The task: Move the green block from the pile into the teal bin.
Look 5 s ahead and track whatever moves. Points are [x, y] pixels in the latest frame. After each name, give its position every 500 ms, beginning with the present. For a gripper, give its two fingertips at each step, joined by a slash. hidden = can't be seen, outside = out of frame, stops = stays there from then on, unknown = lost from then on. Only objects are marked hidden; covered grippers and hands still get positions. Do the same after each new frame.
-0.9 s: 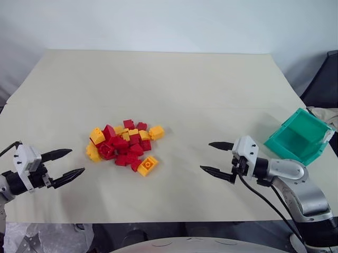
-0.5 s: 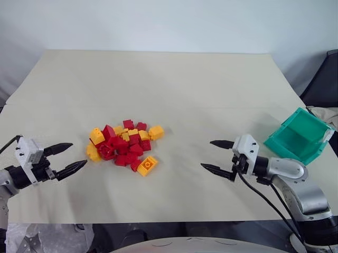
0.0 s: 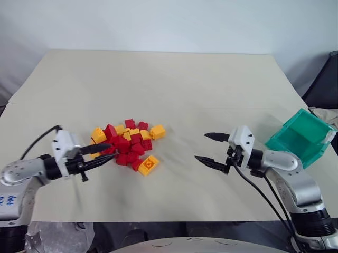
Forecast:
green block: hidden hidden [92, 136] [94, 135] [93, 135] [93, 134] [95, 133] [110, 117] [131, 117] [153, 122] [168, 140]
small yellow block: [98, 135] [95, 130] [73, 117] [71, 114] [71, 113] [70, 113] [70, 113] hidden hidden hidden [84, 109]
long yellow block: [95, 151] [95, 153] [82, 151] [81, 149] [80, 149] [80, 149] [81, 150] [87, 149] hidden hidden hidden
upturned yellow block: [148, 165] [147, 166] [147, 166] [148, 165] [148, 164] [147, 164] [147, 164] [151, 164] [153, 163] [155, 162] [156, 161]
red block: [110, 132] [105, 125] [110, 122] [113, 120] [113, 120] [112, 121] [111, 121] [116, 120] hidden hidden hidden
red block: [114, 141] [107, 139] [97, 130] [96, 127] [96, 127] [95, 127] [95, 126] hidden hidden hidden hidden
red block: [99, 144] hidden [76, 137] [77, 136] [77, 136] [76, 136] [75, 137] [80, 135] [82, 133] [84, 132] [88, 131]
red block: [107, 149] [103, 148] [83, 142] [80, 139] [79, 139] [79, 140] [78, 141] [90, 140] hidden hidden hidden
red block: [110, 154] [108, 152] [109, 153] [110, 152] [109, 152] [108, 152] [108, 152] [112, 151] [115, 149] [118, 148] [120, 147]
left gripper: [112, 145]/[117, 154] [111, 135]/[111, 138] [83, 134]/[83, 136] [54, 147]/[70, 152] [71, 137]/[91, 148] [87, 129]/[103, 140] [94, 129]/[104, 139] [108, 112]/[118, 122] [131, 112]/[140, 126] [155, 116]/[163, 135] [175, 121]/[180, 143]
right gripper: [204, 134]/[194, 156] [193, 131]/[184, 154] [189, 129]/[181, 153] [187, 128]/[180, 152] [186, 127]/[178, 151] [185, 127]/[177, 151] [184, 126]/[176, 150] [192, 125]/[184, 148] [211, 125]/[200, 147] [231, 126]/[218, 146] [241, 123]/[227, 142]

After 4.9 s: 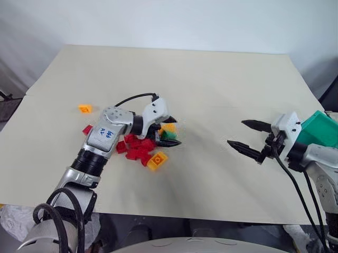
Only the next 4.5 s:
green block: [168, 137] [167, 153] [166, 153] [164, 153] [163, 148] [191, 135] [280, 118] [318, 122] [316, 132] [314, 135]
small yellow block: [86, 109] [79, 111] [75, 112] [71, 113] [73, 112] [78, 110] [81, 110] [80, 110] stops
long yellow block: hidden hidden hidden [87, 151] [88, 150] [93, 148] [95, 147] [94, 148] stops
upturned yellow block: [157, 161] [153, 162] [151, 163] [149, 163] [149, 163] [151, 162] stops
red block: hidden hidden hidden [114, 120] [114, 119] [119, 118] stops
red block: hidden hidden hidden [99, 119] [101, 119] [105, 117] stops
red block: [89, 130] [83, 133] [80, 135] [77, 137] [78, 136] [83, 133] [86, 133] [85, 133] hidden hidden
red block: hidden hidden hidden [90, 141] [91, 141] hidden [98, 138] stops
red block: [121, 147] [116, 149] [113, 150] [110, 151] [112, 150] [116, 149] hidden hidden hidden [116, 149]
left gripper: [177, 122]/[182, 143] [167, 118]/[172, 141] [138, 128]/[143, 154] [109, 138]/[114, 167] [117, 136]/[123, 166] [140, 124]/[147, 153] [183, 116]/[187, 144] [194, 114]/[199, 140] [161, 114]/[167, 138] [118, 125]/[127, 147]
right gripper: [241, 121]/[227, 140] [242, 130]/[228, 149] [204, 135]/[197, 156] [166, 140]/[166, 164] [163, 138]/[161, 156] [194, 131]/[189, 143] [282, 116]/[277, 126] [313, 115]/[311, 130] [273, 126]/[267, 147] [234, 145]/[228, 168]

